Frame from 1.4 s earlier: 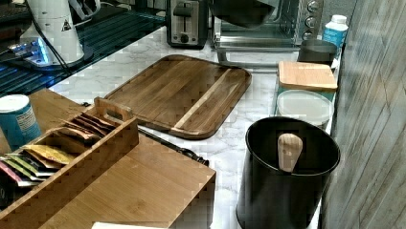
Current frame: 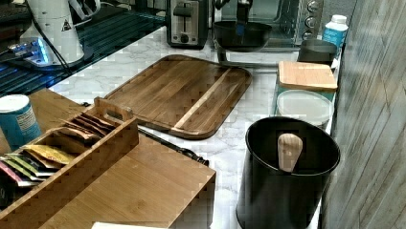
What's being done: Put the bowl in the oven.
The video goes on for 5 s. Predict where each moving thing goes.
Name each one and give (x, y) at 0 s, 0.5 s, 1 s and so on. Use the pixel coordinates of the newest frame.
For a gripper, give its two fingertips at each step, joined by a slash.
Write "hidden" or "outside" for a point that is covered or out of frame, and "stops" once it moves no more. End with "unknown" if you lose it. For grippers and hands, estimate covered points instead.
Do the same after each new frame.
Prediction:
black bowl: (242, 35) (247, 31) (251, 26) (252, 20) (254, 15) (255, 11) (252, 14) (250, 17) (245, 22) stops
robot gripper: (240, 37)/(241, 32) (247, 33)/(248, 28) (253, 29)/(253, 24) (257, 24)/(256, 19) (261, 19)/(259, 15) (264, 16)/(260, 12) (262, 22)/(258, 16) (261, 27)/(256, 21) (270, 18)/(253, 9) (272, 18)/(254, 8) (274, 18)/(255, 8)

